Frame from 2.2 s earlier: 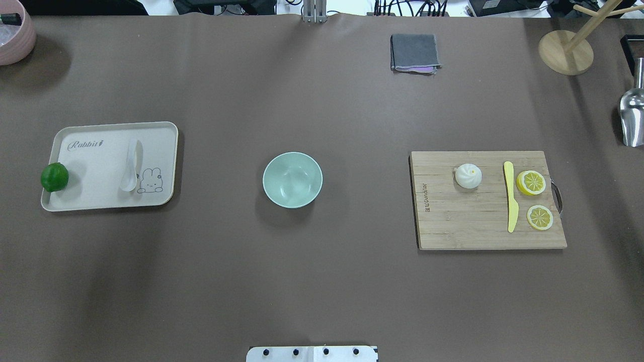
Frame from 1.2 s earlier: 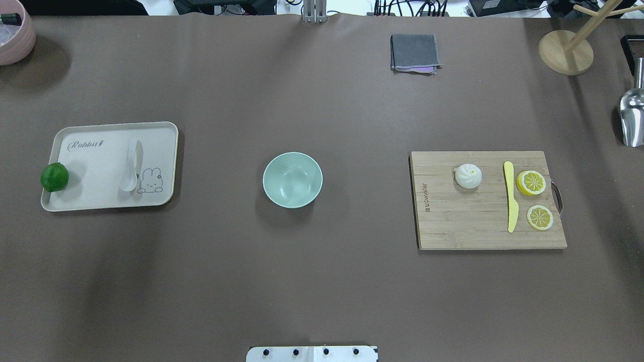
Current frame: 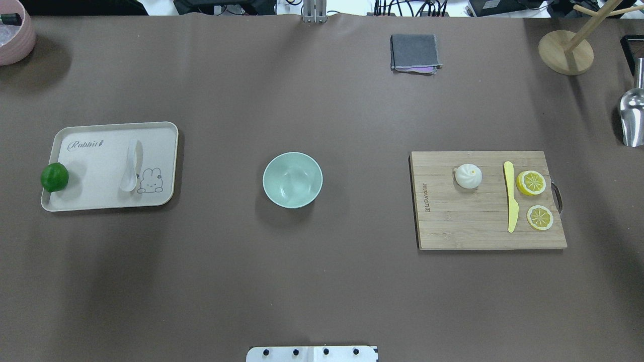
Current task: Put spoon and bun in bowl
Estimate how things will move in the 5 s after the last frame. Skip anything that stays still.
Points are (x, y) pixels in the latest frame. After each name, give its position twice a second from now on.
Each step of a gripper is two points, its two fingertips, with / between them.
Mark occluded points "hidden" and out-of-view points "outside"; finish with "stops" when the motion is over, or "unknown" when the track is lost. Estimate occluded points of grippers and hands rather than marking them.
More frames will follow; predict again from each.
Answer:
white ceramic spoon: (130, 168) (130, 168) (130, 168) (130, 168) (130, 168) (130, 168) (130, 168) (130, 168) (130, 168) (150, 160) (205, 150)
robot's left gripper: outside outside outside/(31, 132) (89, 136)/(126, 136) (115, 150)/(146, 149) (118, 151)/(143, 151) (120, 154)/(139, 154) (122, 156)/(138, 156) (126, 158)/(138, 157) (143, 152)/(149, 152) (205, 133)/(212, 132)
robot's right gripper: outside outside (609, 147)/(640, 138) (557, 146)/(592, 139) (520, 145)/(556, 140) (510, 148)/(547, 142) (509, 148)/(546, 142) (508, 148)/(545, 143) (507, 149)/(545, 144) (506, 149)/(543, 144) (483, 152)/(521, 146)

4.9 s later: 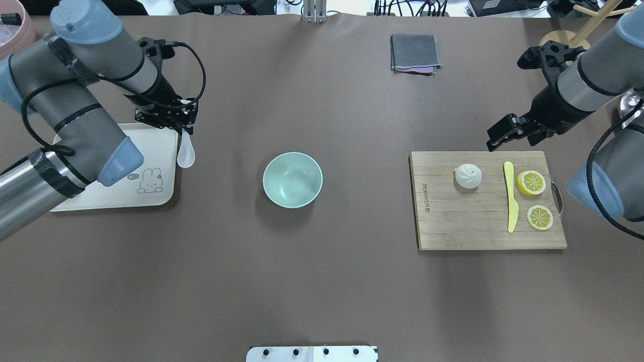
white ceramic spoon: (185, 147) (255, 157) (278, 168) (285, 173) stops
white steamed bun: (468, 176) (468, 176) (468, 176) (468, 176) (468, 176) (459, 174) (396, 166) (323, 170) (300, 184) (306, 188) (306, 188)
robot's left gripper: (184, 134)/(191, 133) (253, 142)/(259, 140) (274, 153)/(281, 152) (279, 157)/(286, 156) (272, 159)/(295, 154) (256, 147)/(293, 138) (167, 127)/(203, 123) (104, 124)/(138, 125) (100, 124)/(134, 126) (74, 114)/(109, 117) outside/(14, 112)
robot's right gripper: (490, 149)/(528, 144) (472, 161)/(509, 153) (470, 171)/(504, 162) (464, 175)/(498, 166) (461, 179)/(489, 172) (459, 179)/(469, 177) (395, 167)/(402, 167) (301, 167)/(305, 168) (280, 162)/(306, 166) (375, 142)/(413, 145) (525, 127)/(561, 124)

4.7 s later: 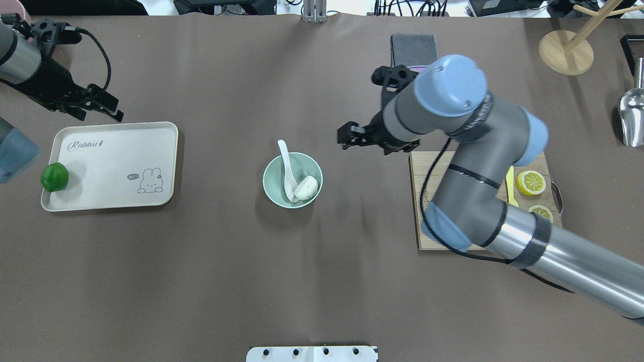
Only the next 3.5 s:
robot's left gripper: (38, 109)/(73, 115) outside outside outside outside outside stops
robot's right gripper: (440, 132)/(477, 133) (590, 131)/(626, 124) outside outside outside outside stops

